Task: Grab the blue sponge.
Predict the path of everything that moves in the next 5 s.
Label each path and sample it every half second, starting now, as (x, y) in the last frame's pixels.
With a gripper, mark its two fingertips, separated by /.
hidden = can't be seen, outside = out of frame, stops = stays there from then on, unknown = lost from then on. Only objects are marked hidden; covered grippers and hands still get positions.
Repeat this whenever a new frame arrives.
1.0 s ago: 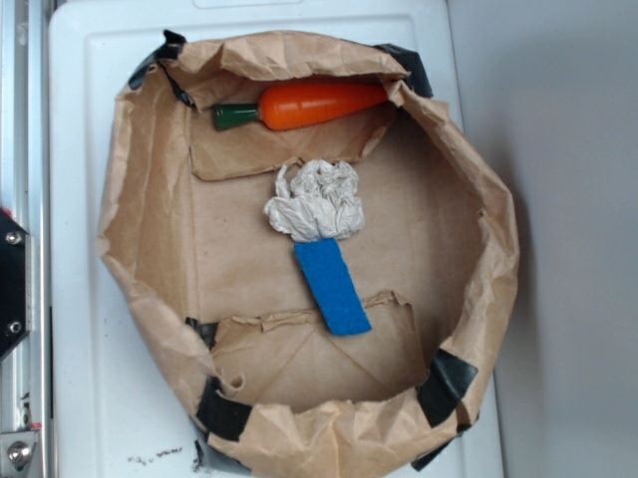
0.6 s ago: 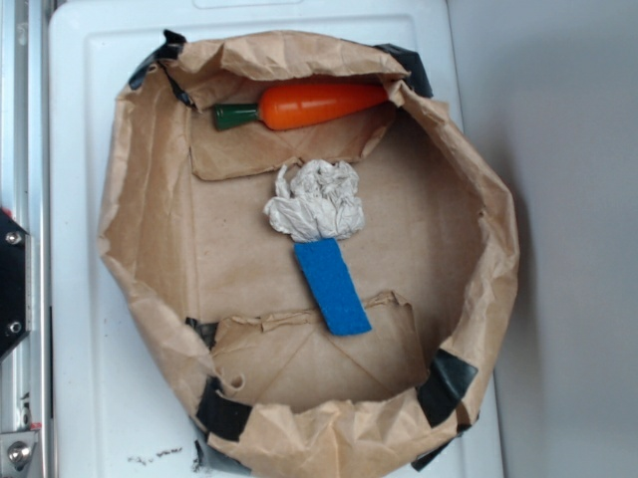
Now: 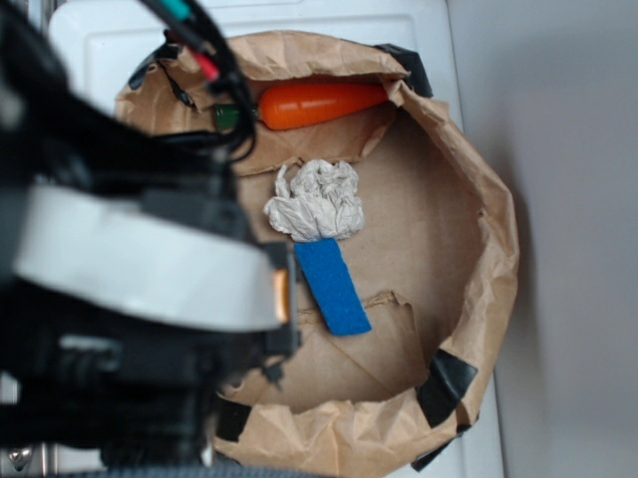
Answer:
robot's right gripper: (190, 235)/(196, 383) (190, 233)/(196, 381) (250, 213)/(231, 350) (314, 201)/(277, 314) (335, 234)/(296, 324) (333, 237)/(292, 321) (330, 236)/(285, 317) (327, 202)/(276, 274) (327, 243)/(276, 310) (326, 255)/(294, 298) (324, 258)/(297, 297)

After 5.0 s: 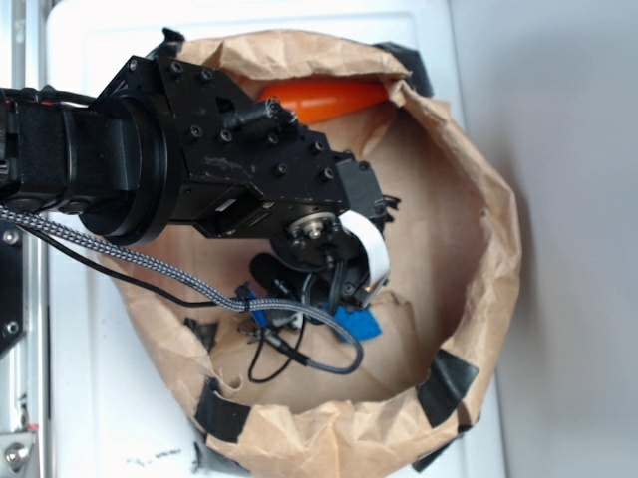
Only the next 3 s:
blue sponge: (334, 293) (335, 294) (336, 295) (335, 293) (332, 288) (330, 283) (328, 280)
crumpled white paper: hidden hidden hidden (316, 207) (309, 202) (302, 197) (297, 194)
robot's right gripper: (324, 258)/(297, 297) (329, 253)/(277, 320) (344, 248)/(292, 315) (334, 248)/(282, 313) (336, 260)/(292, 316) (320, 279)/(283, 325) (318, 231)/(284, 290)

